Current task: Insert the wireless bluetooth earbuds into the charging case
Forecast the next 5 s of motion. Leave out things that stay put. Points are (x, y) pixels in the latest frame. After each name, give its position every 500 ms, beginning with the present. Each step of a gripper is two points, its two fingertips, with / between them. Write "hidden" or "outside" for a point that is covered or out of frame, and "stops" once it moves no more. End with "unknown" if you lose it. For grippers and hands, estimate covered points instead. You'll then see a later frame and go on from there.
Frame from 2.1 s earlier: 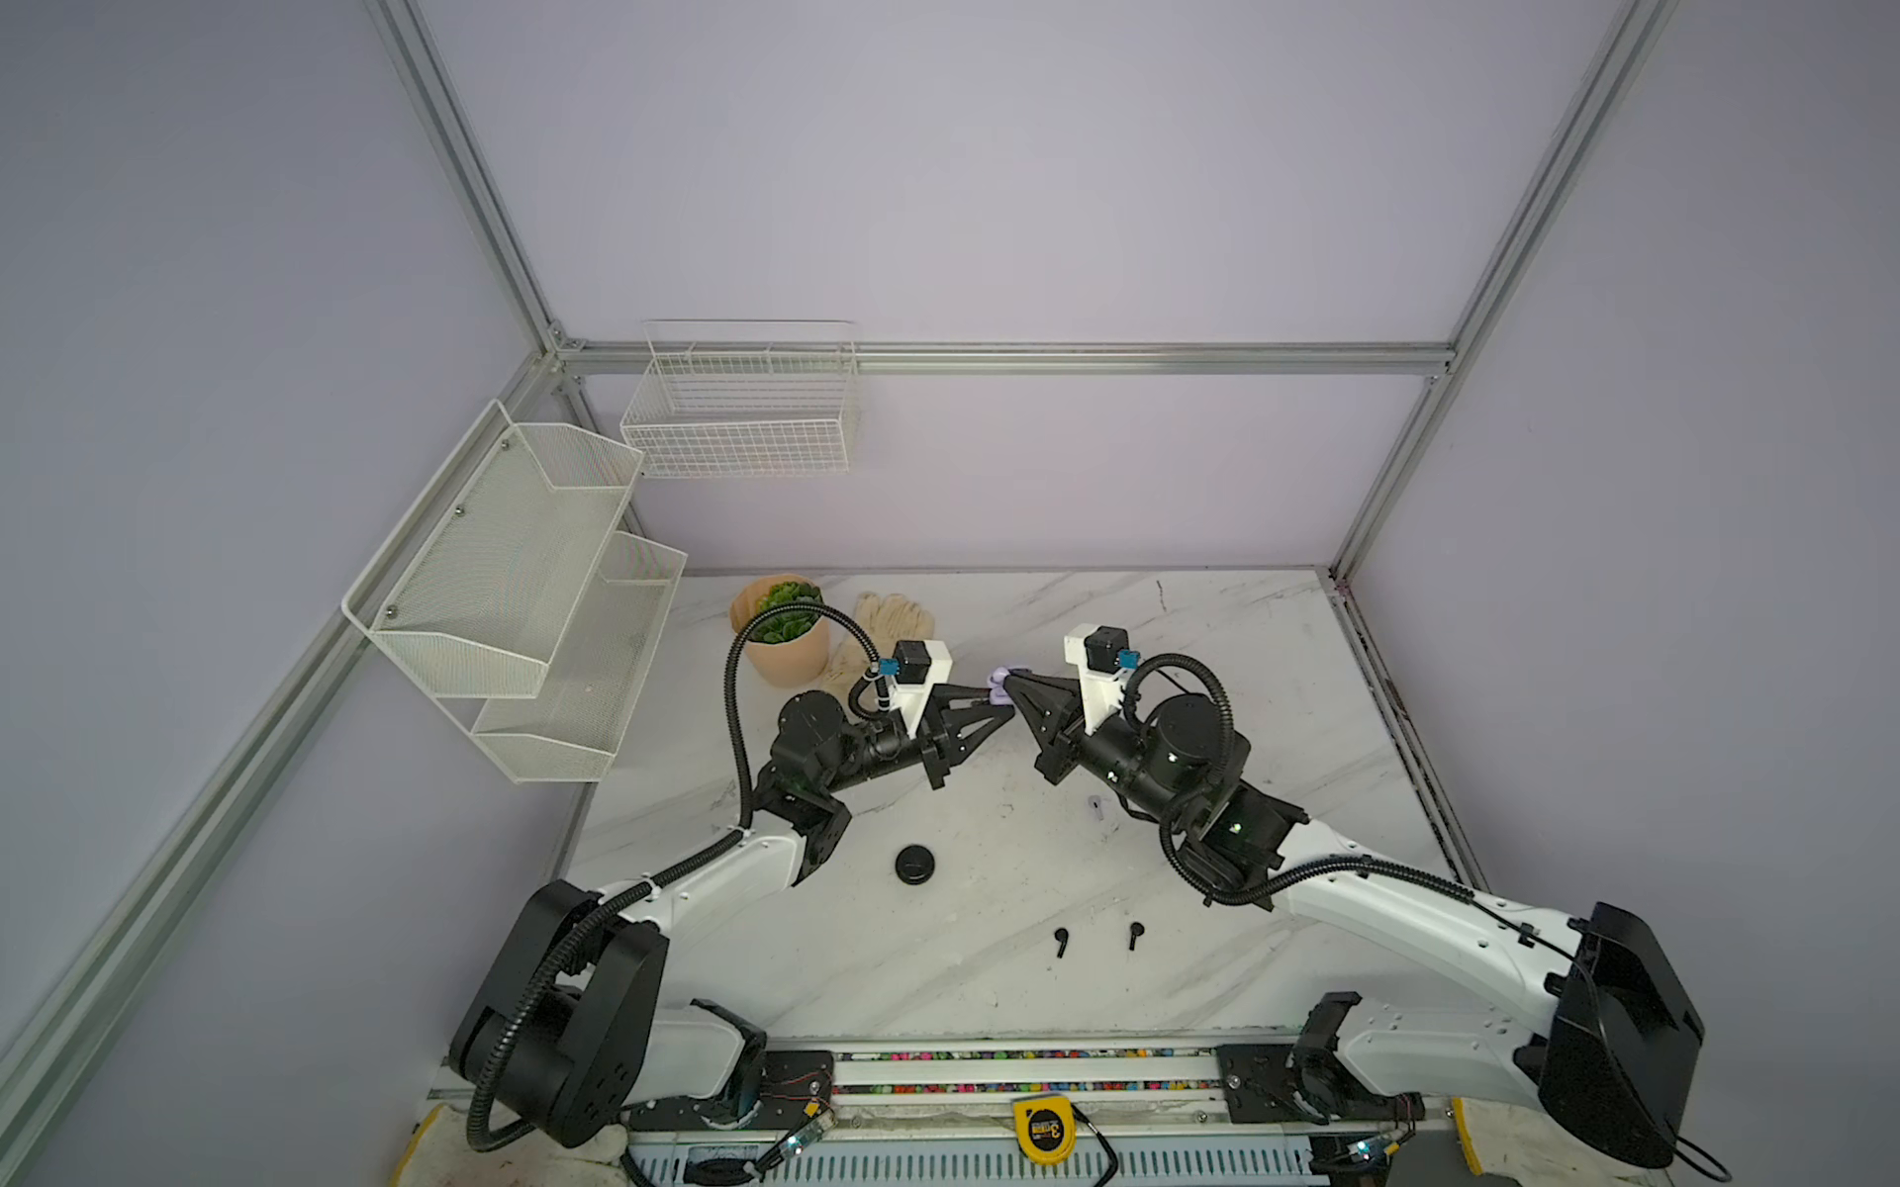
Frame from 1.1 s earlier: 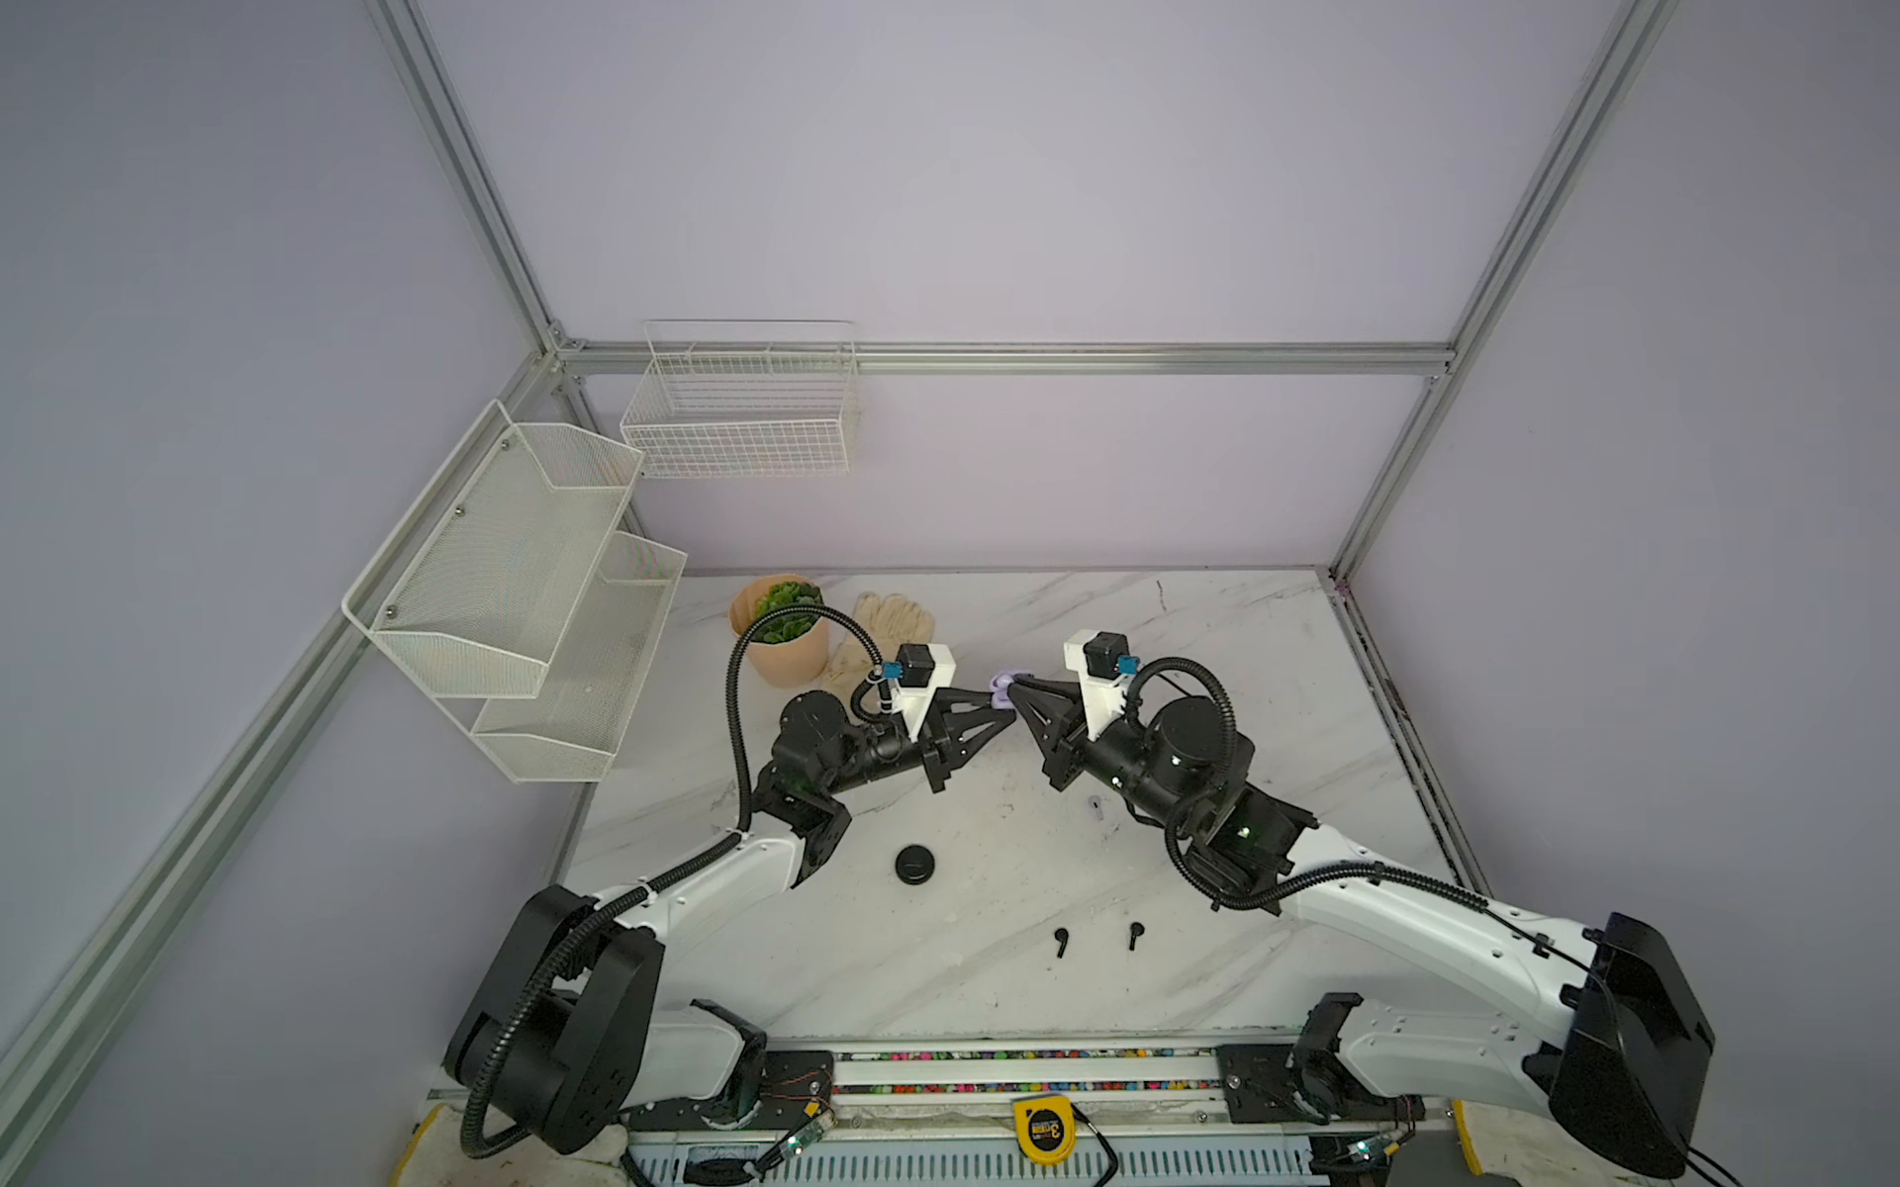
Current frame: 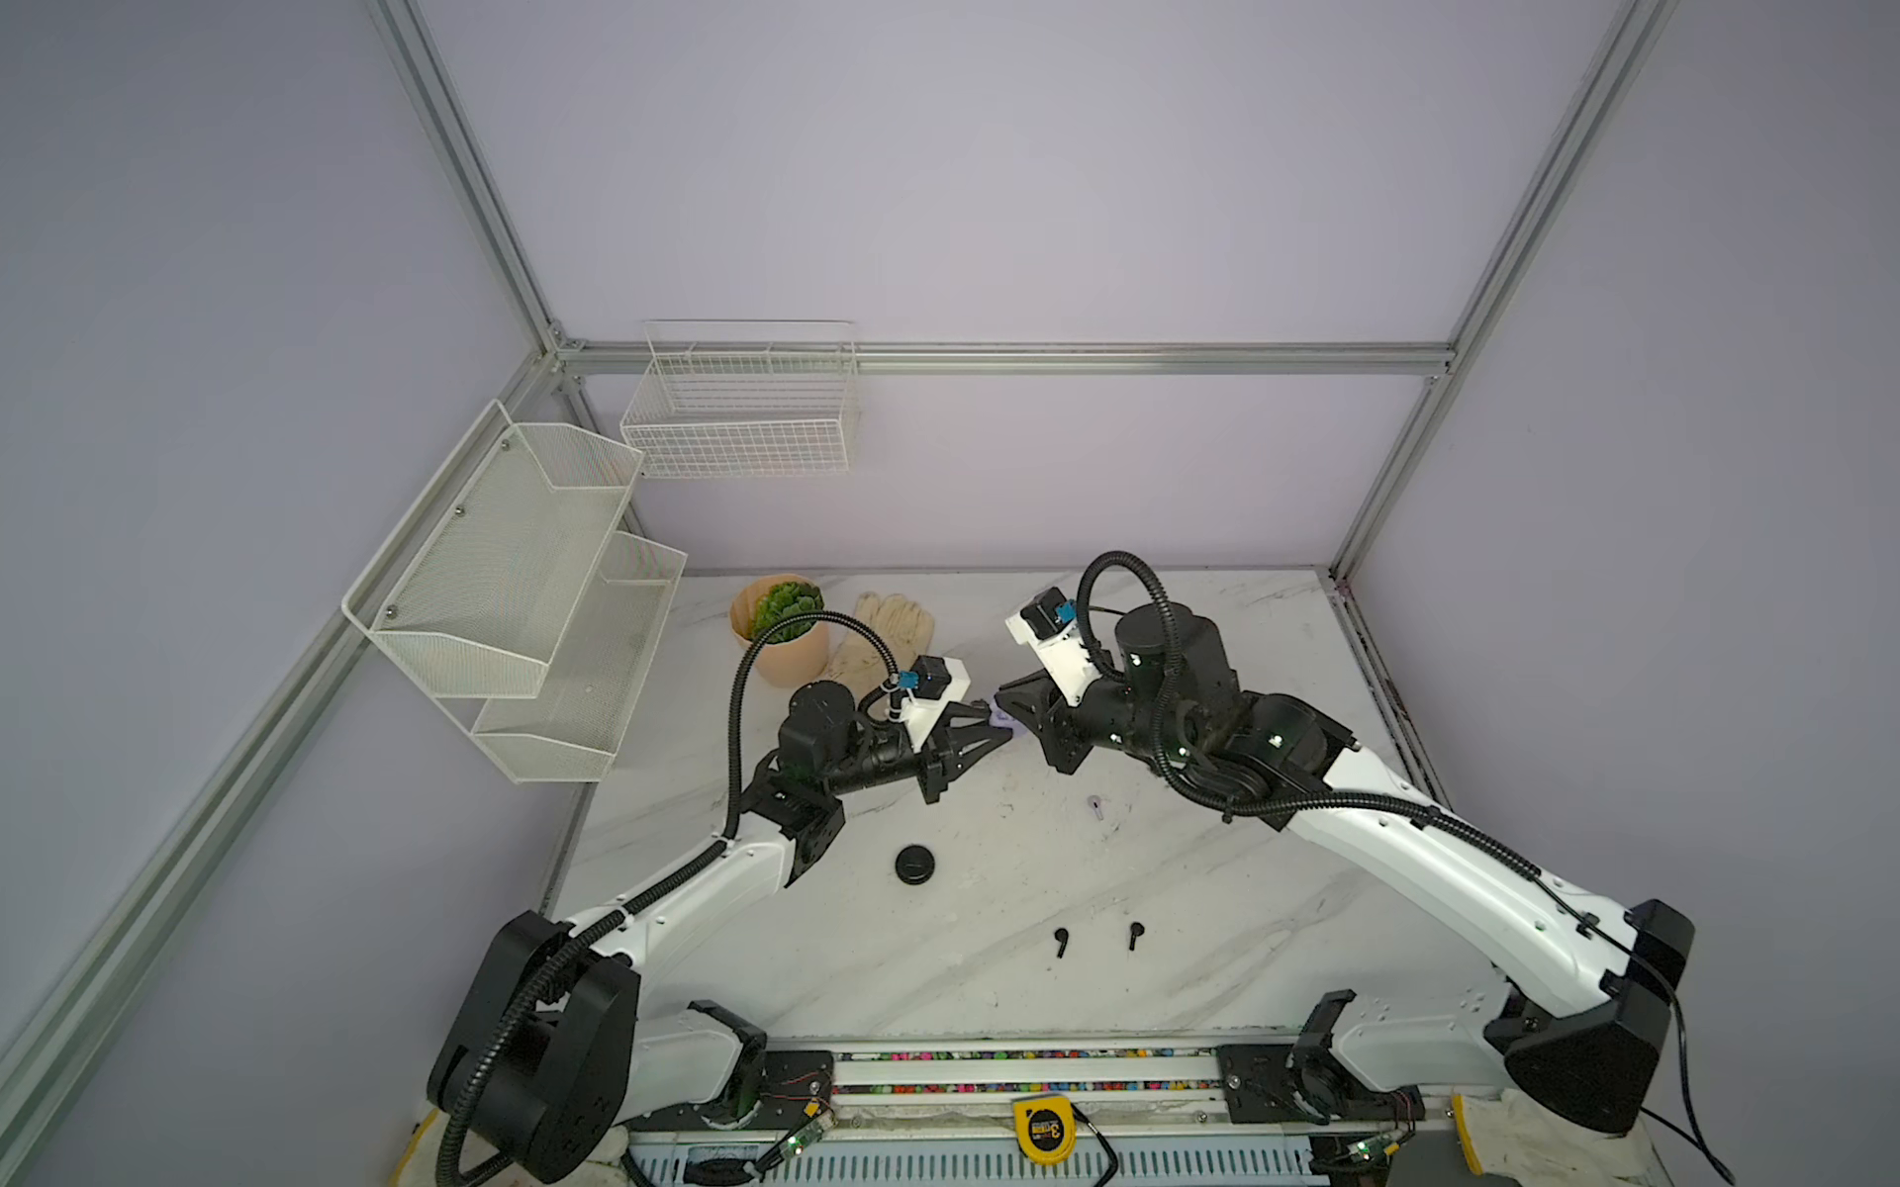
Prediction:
robot's right gripper: (996, 700)/(1001, 694) (985, 706)/(989, 701) (991, 701)/(993, 699) (1000, 703)/(1001, 701) (998, 691)/(1042, 652) (993, 696)/(1041, 661) (981, 702)/(1028, 667) (984, 699)/(1029, 666) (992, 692)/(1032, 663) (993, 694)/(1014, 677) (991, 703)/(1000, 695)

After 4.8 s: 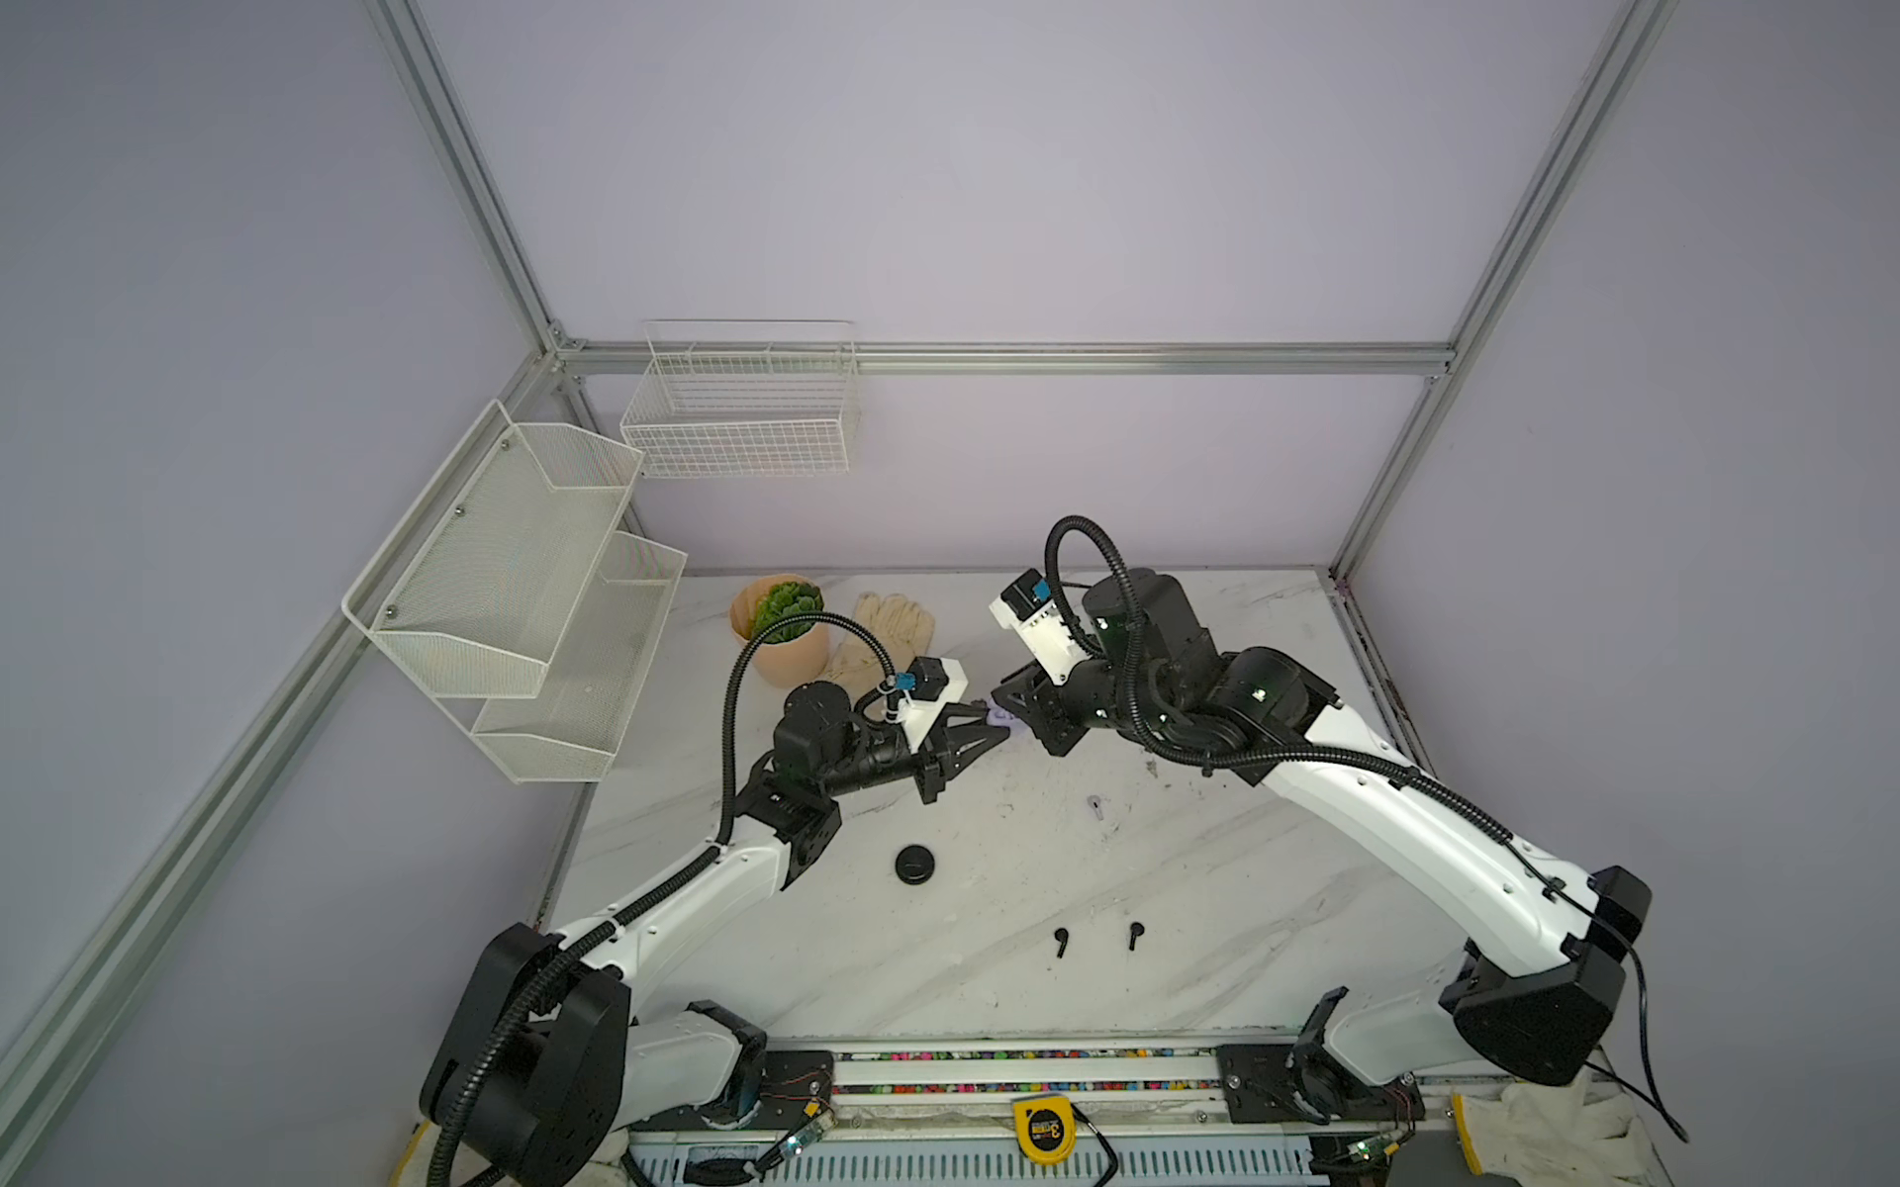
robot's right gripper: (992, 698)/(1002, 689) (989, 705)/(999, 695) (988, 707)/(998, 697) (994, 705)/(1000, 698) (1001, 708)/(1006, 702) (1003, 713)/(1026, 691) (979, 701)/(1017, 666) (972, 683)/(1010, 650) (979, 680)/(1013, 652) (999, 679)/(1028, 654) (1121, 703)/(1159, 694)

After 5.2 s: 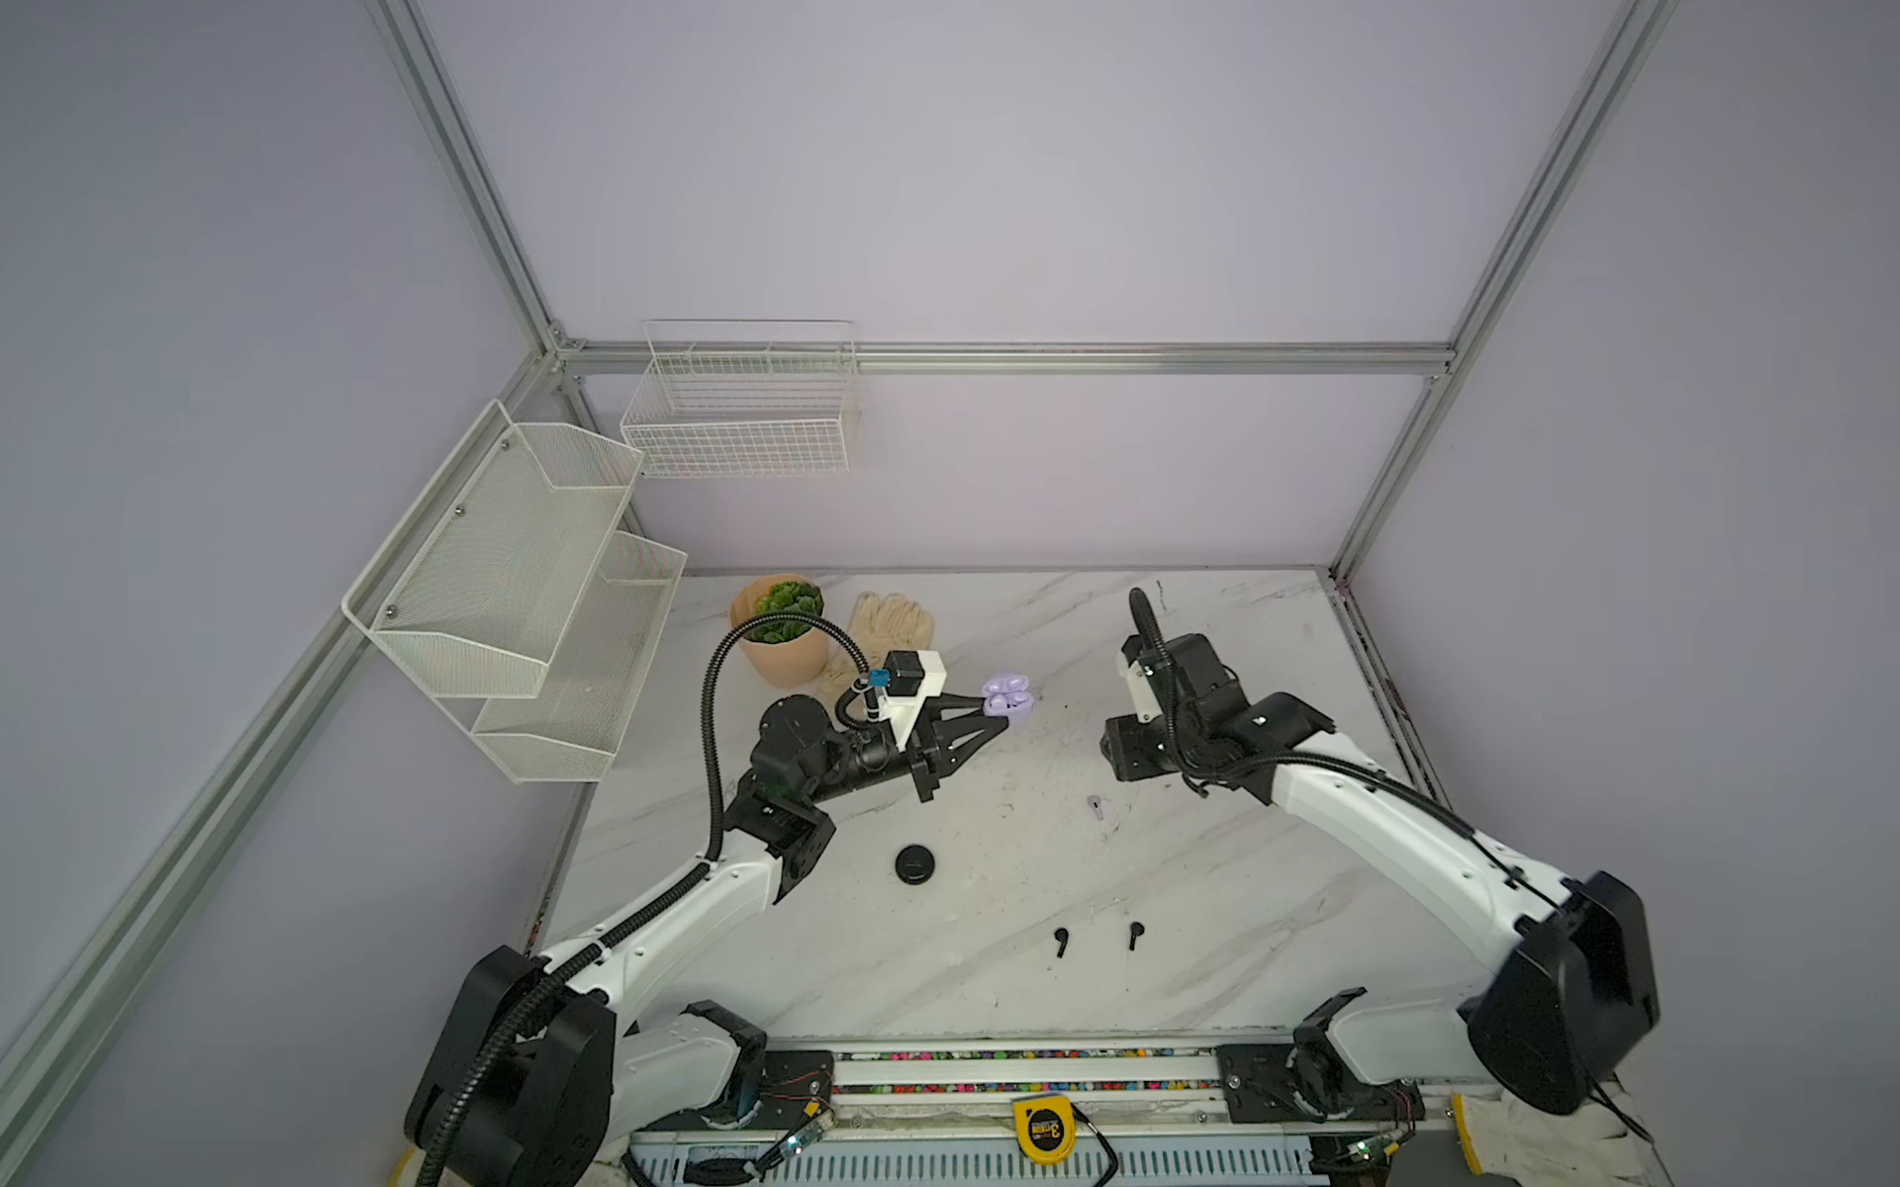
robot's right gripper: (1104, 745)/(1140, 739) (1080, 789)/(1114, 780) (1079, 798)/(1107, 789) (1082, 803)/(1105, 795) (1087, 796)/(1106, 791) (1087, 798)/(1100, 794) stops

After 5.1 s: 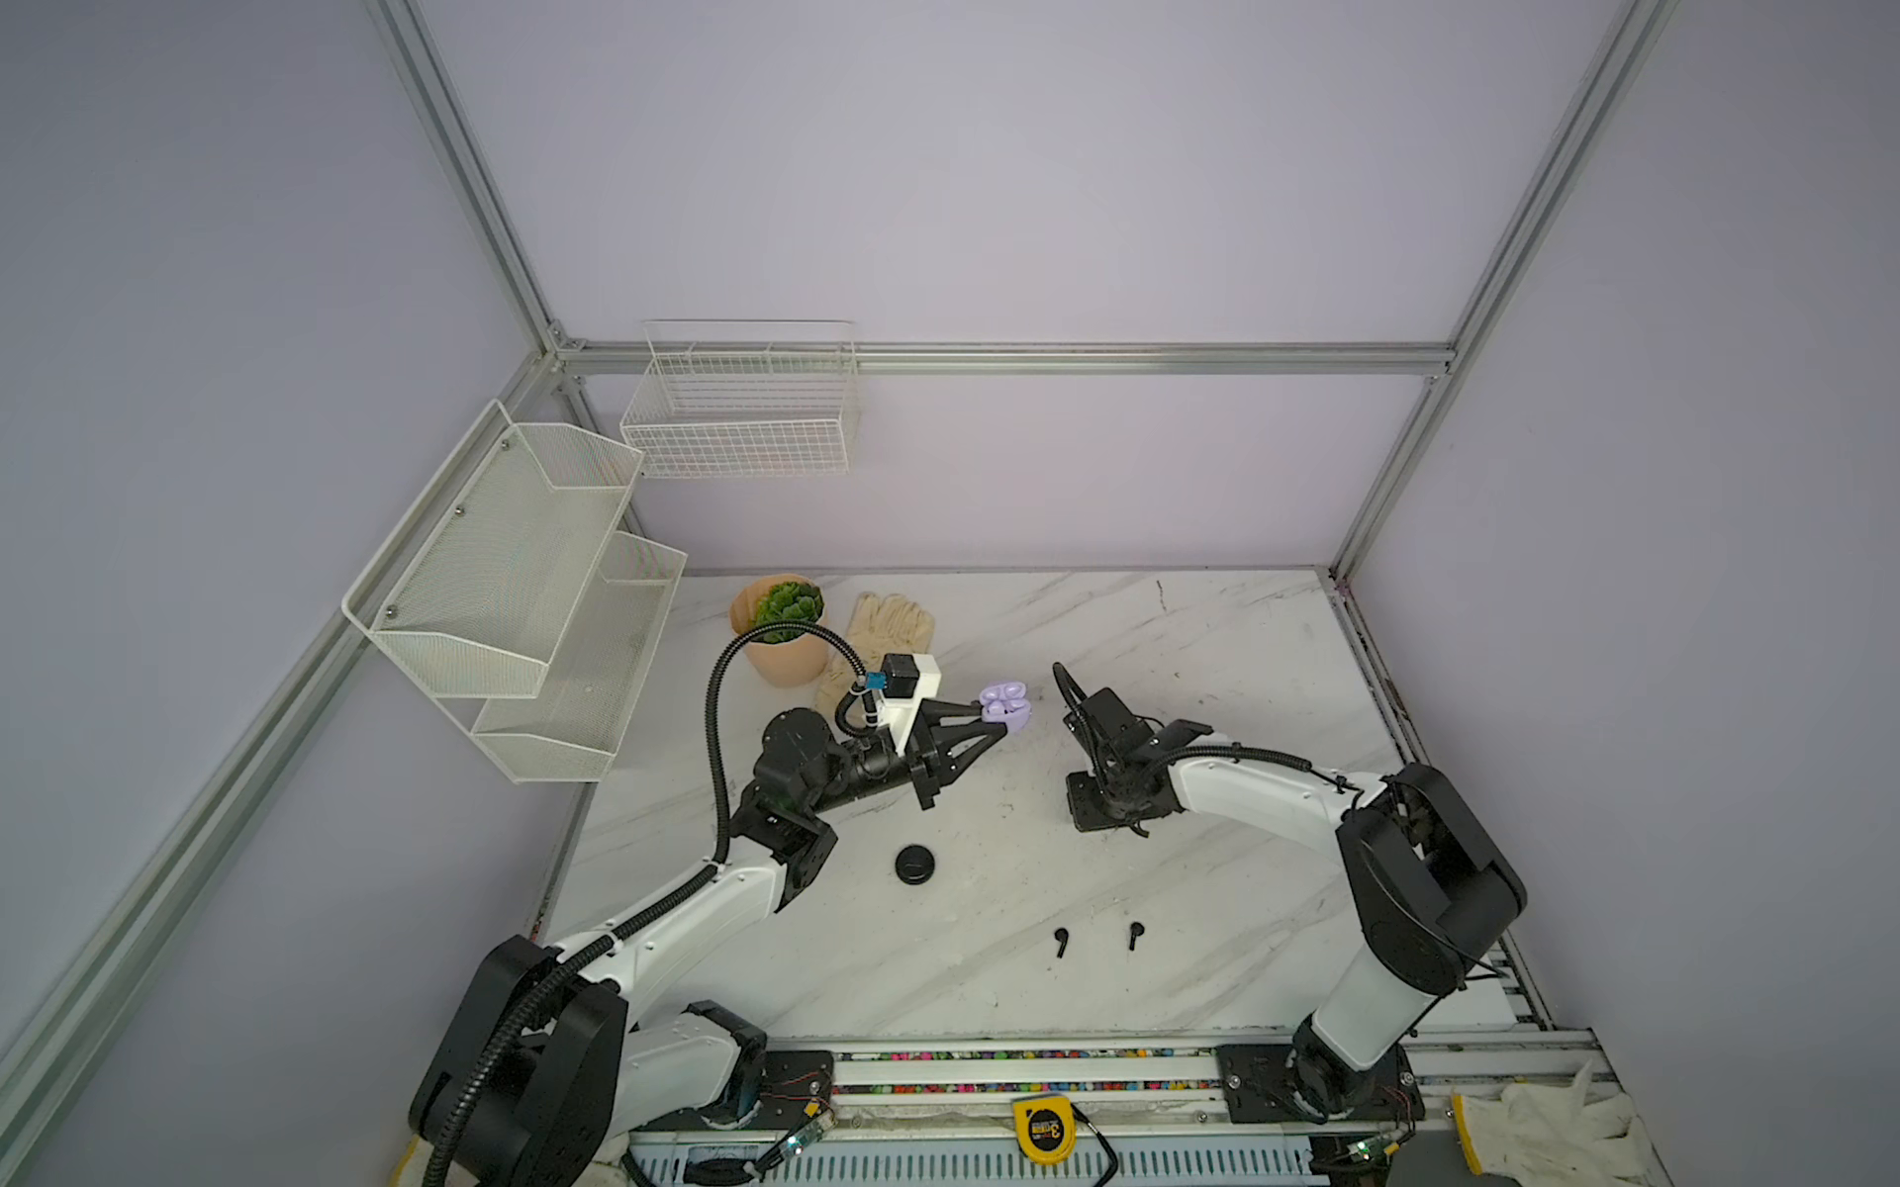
robot's left gripper: (997, 714)/(1003, 727) (997, 714)/(1003, 726) (996, 716)/(1002, 729) (996, 716)/(1002, 729) (996, 717)/(1002, 729) (995, 717)/(1001, 729) (995, 717)/(1001, 729) (993, 713)/(1000, 725) (994, 702)/(1000, 712) (1001, 697)/(1008, 707) (1013, 677)/(1020, 686)
robot's right gripper: (1086, 811)/(1093, 810) (1076, 821)/(1083, 820) (1066, 832)/(1079, 831) (1052, 827)/(1083, 821) (1057, 828)/(1081, 822) (1062, 827)/(1077, 823) (1064, 826)/(1077, 823) (1078, 805)/(1091, 802) (1086, 744)/(1100, 743) (1082, 634)/(1096, 633) (1040, 622)/(1054, 620)

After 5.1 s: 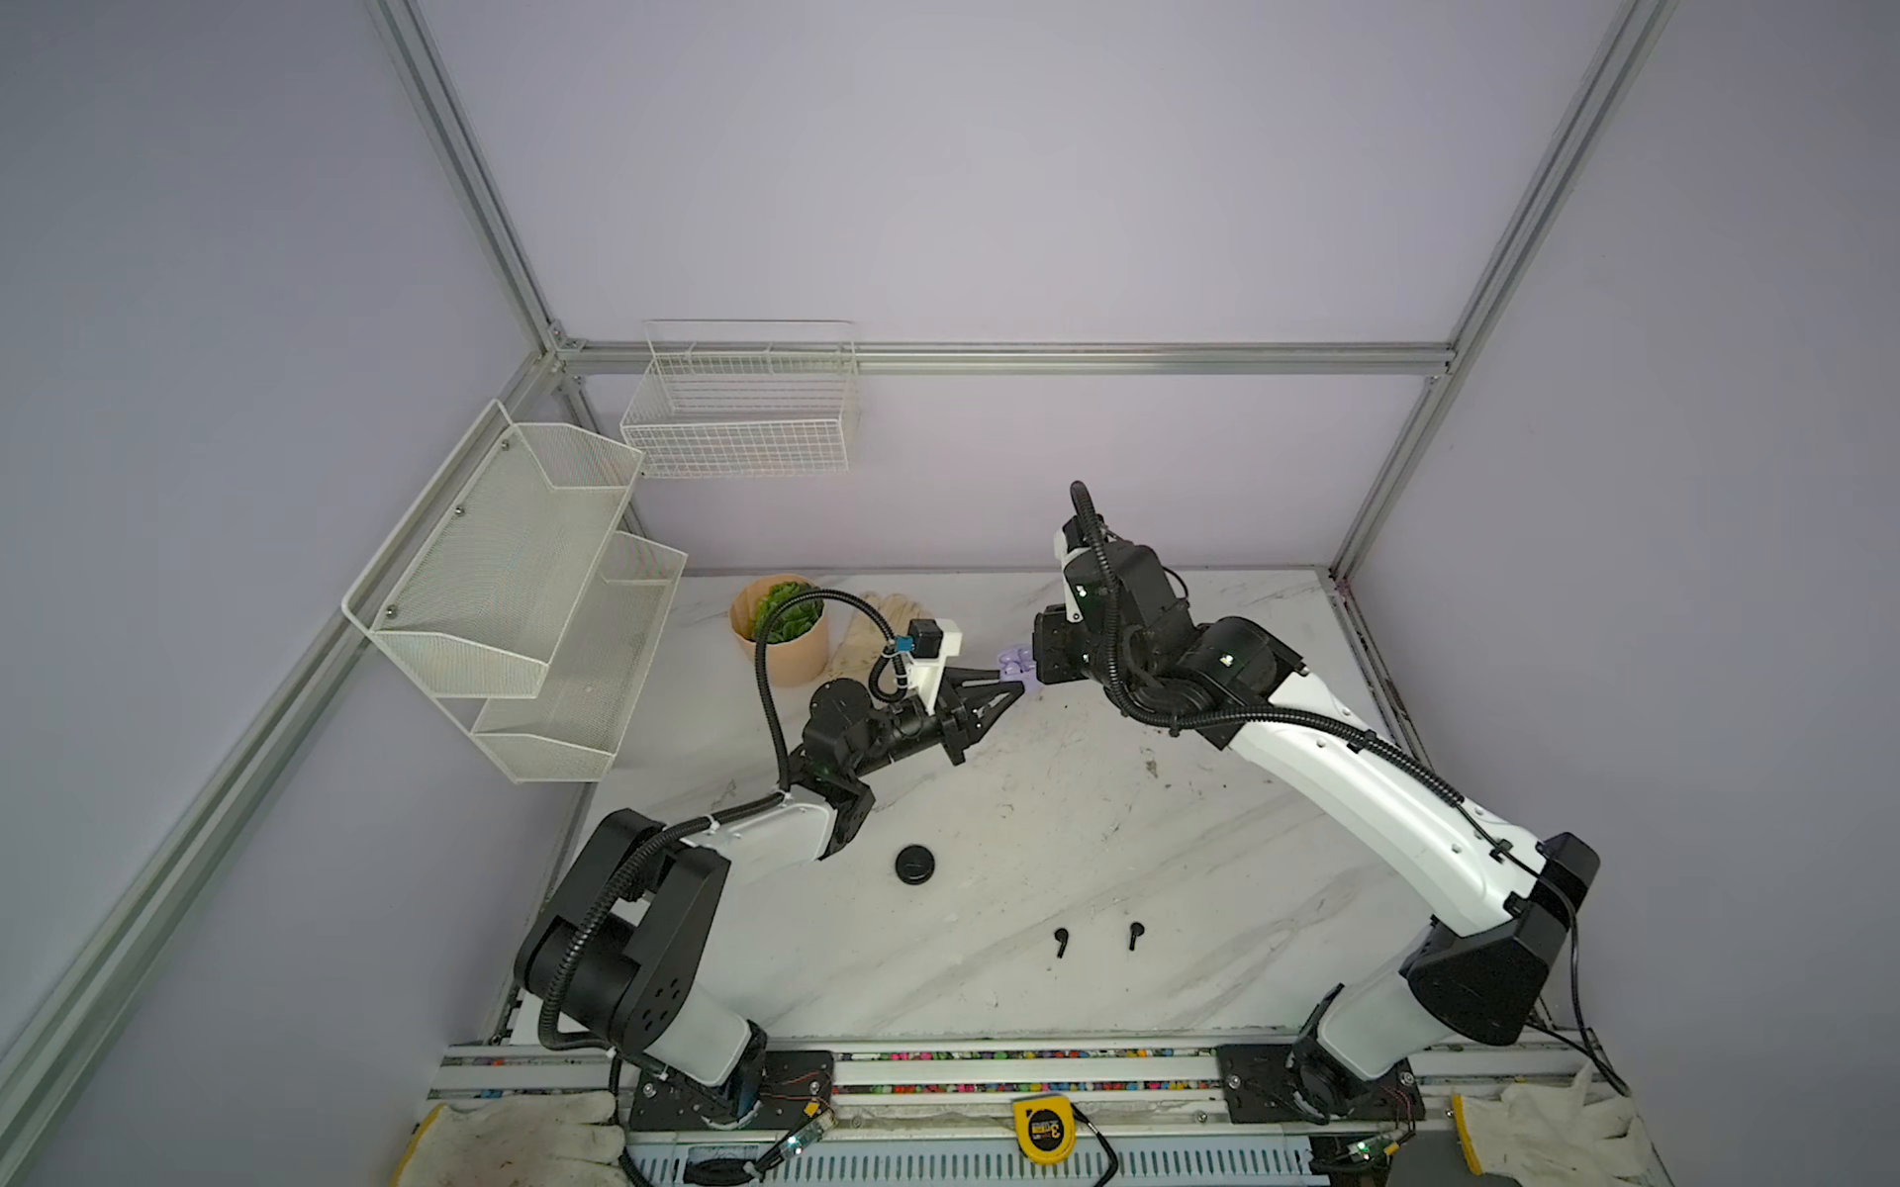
purple charging case: (1018, 668) (1015, 668) (1015, 670) (1015, 671) (1015, 671) (1020, 684) (1033, 720) (1036, 740) (1036, 743) (1035, 734) (1036, 714)
robot's left gripper: (1013, 677)/(1020, 686) (1014, 678)/(1021, 688) (1014, 678)/(1021, 688) (1014, 678)/(1021, 688) (1014, 678)/(1021, 688) (1015, 681)/(1022, 692) (1025, 728)/(1028, 743) (1027, 741)/(1028, 756) (1027, 742)/(1028, 757) (1028, 733)/(1030, 747) (1028, 726)/(1034, 731)
robot's right gripper: (1039, 624)/(1053, 623) (1030, 629)/(1042, 629) (1026, 639)/(1038, 639) (1024, 648)/(1036, 649) (1021, 653)/(1038, 653) (1010, 622)/(1057, 617) (1022, 677)/(1059, 661) (1021, 722)/(1047, 708) (1023, 724)/(1040, 713) (1028, 720)/(1042, 712) (1069, 694)/(1105, 690)

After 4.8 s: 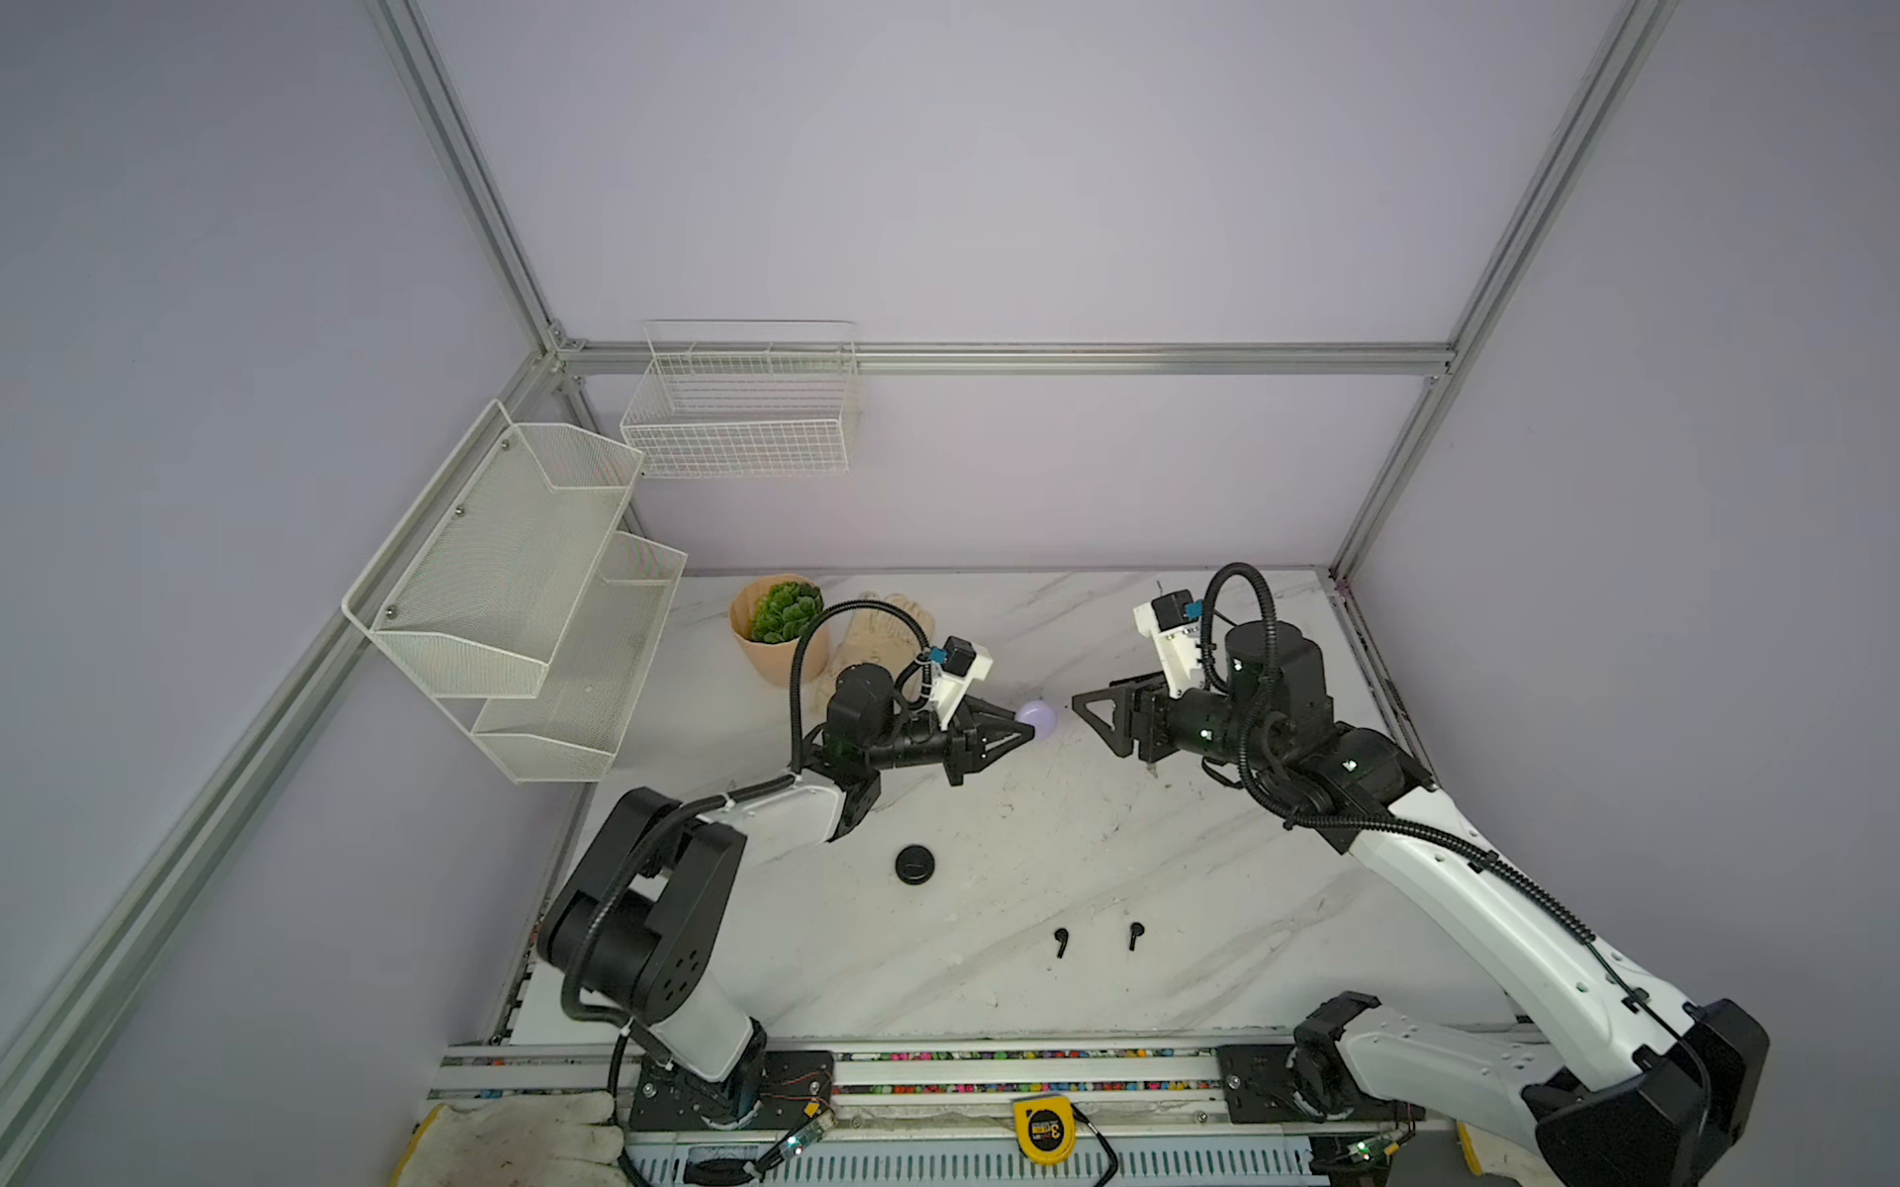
black round charging case: (914, 864) (914, 864) (914, 864) (914, 864) (914, 864) (914, 864) (914, 864) (914, 864) (926, 869) (953, 872) (959, 867)
robot's left gripper: (1026, 722)/(1031, 731) (1033, 714)/(1040, 716) (1032, 722)/(1040, 720) (1026, 724)/(1041, 720) (1015, 723)/(1038, 718) (980, 727)/(1006, 721) (858, 772)/(892, 747) (887, 822)/(917, 793) (910, 864)/(941, 838) (934, 889)/(968, 867) (948, 890)/(984, 870)
robot's right gripper: (1074, 701)/(1109, 690) (1108, 701)/(1143, 708) (1094, 708)/(1130, 721) (1086, 709)/(1122, 722) (1083, 706)/(1119, 718) (1052, 725)/(1084, 720) (936, 884)/(959, 831) (945, 877)/(973, 824) (962, 866)/(998, 822) (1005, 816)/(1046, 793) (1002, 817)/(1045, 800)

